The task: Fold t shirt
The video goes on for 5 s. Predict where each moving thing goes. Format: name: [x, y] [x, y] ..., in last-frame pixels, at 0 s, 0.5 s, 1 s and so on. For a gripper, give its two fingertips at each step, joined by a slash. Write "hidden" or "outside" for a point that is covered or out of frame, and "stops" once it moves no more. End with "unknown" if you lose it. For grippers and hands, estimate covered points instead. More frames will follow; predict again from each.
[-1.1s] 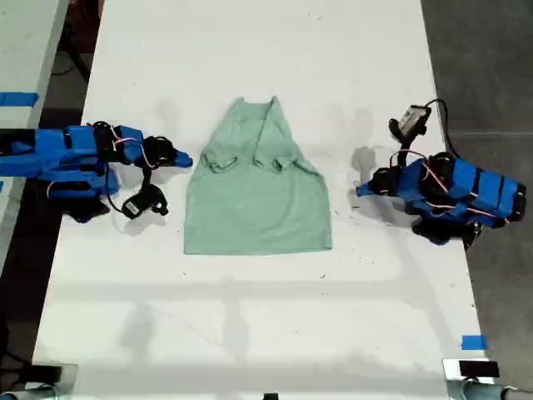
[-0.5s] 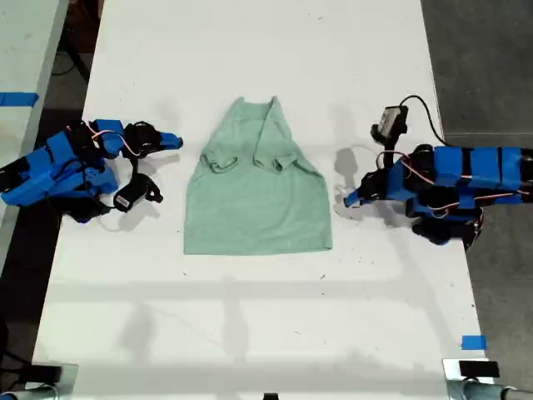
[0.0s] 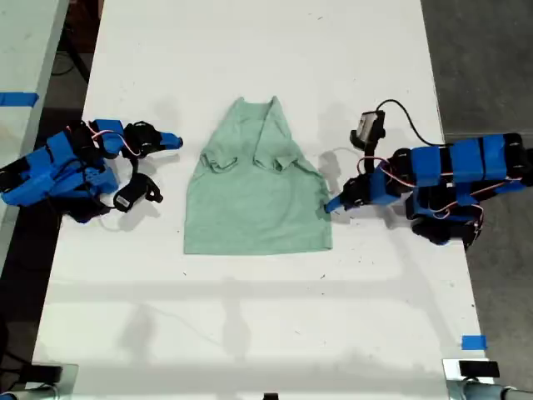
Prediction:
light green t-shirt: [257, 191] [257, 191] [257, 191] [257, 191] [254, 191] [248, 191] [243, 192] stops
robot's right gripper: [342, 204]/[329, 204] [330, 207]/[319, 206] [322, 210]/[314, 210] [323, 206]/[322, 207] [291, 203]/[290, 203] [266, 211]/[265, 211] [257, 218]/[239, 226] [268, 204]/[252, 209] [340, 190]/[325, 189] [358, 202]/[356, 201] [358, 198]/[357, 198]

